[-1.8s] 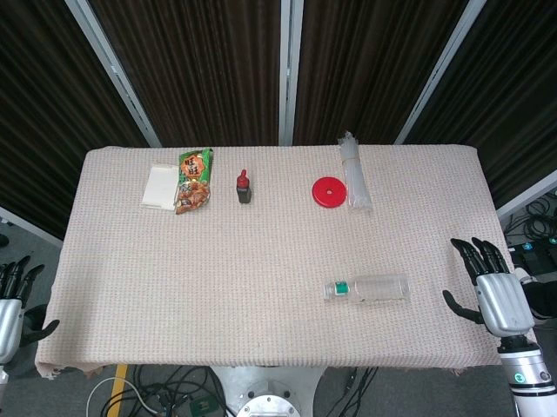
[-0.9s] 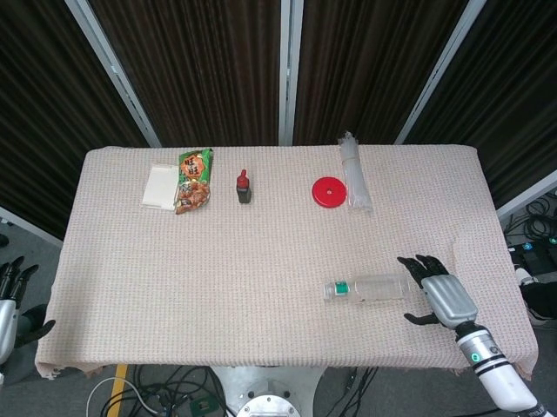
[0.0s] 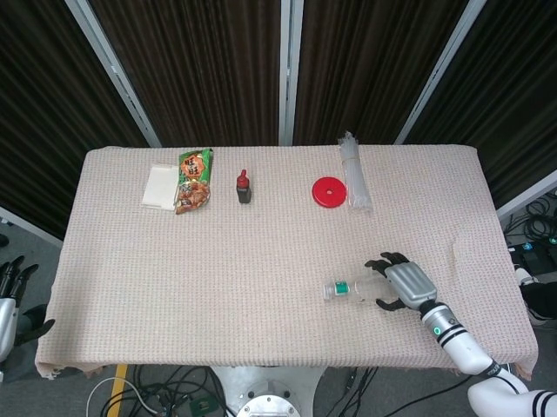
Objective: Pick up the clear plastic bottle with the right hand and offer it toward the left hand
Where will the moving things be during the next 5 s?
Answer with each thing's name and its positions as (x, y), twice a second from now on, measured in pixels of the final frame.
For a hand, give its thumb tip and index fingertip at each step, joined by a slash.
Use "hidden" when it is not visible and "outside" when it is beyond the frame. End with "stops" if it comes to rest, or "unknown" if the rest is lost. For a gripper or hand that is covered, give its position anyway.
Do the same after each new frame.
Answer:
clear plastic bottle with green label: (368, 288) (353, 279) (298, 280) (272, 278) (266, 279) stops
white bottle cap: (328, 290) (312, 281) (255, 287) (230, 286) (224, 287) (221, 289) stops
left robot hand: (54, 321)/(38, 265) (76, 310)/(65, 254) (155, 300)/(162, 244) (201, 297)/(211, 242) (215, 299)/(227, 243) (222, 300)/(235, 244) (223, 301)/(236, 246) (223, 302)/(237, 247) (225, 303)/(240, 248) stops
right robot hand: (377, 301)/(365, 265) (361, 290)/(354, 263) (308, 292)/(296, 264) (284, 290)/(272, 262) (278, 291)/(266, 263) (275, 292)/(263, 264) stops

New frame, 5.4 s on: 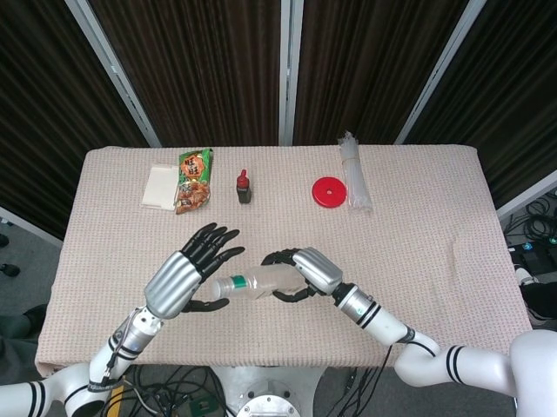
clear plastic bottle with green label: (262, 281) (264, 280) (262, 281) (264, 280) (264, 280) (266, 277) (266, 276) (266, 276) (269, 275) (289, 267) (307, 263)
white bottle cap: (218, 289) (220, 287) (218, 289) (220, 288) (220, 287) (223, 282) (222, 281) (221, 281) (218, 278) (195, 269) (181, 270)
left robot hand: (228, 301)/(245, 249) (223, 301)/(238, 249) (227, 303)/(244, 252) (222, 303)/(239, 252) (222, 304)/(239, 256) (219, 301)/(233, 266) (218, 296)/(229, 269) (218, 293)/(228, 271) (215, 289)/(224, 270) (191, 279)/(200, 260) (175, 283)/(187, 256)
right robot hand: (273, 292)/(261, 264) (276, 291)/(264, 263) (274, 293)/(262, 265) (276, 292)/(264, 264) (276, 292)/(264, 265) (278, 289)/(267, 261) (277, 289)/(266, 261) (276, 289)/(265, 260) (280, 287)/(269, 259) (301, 278)/(290, 251) (319, 275)/(310, 248)

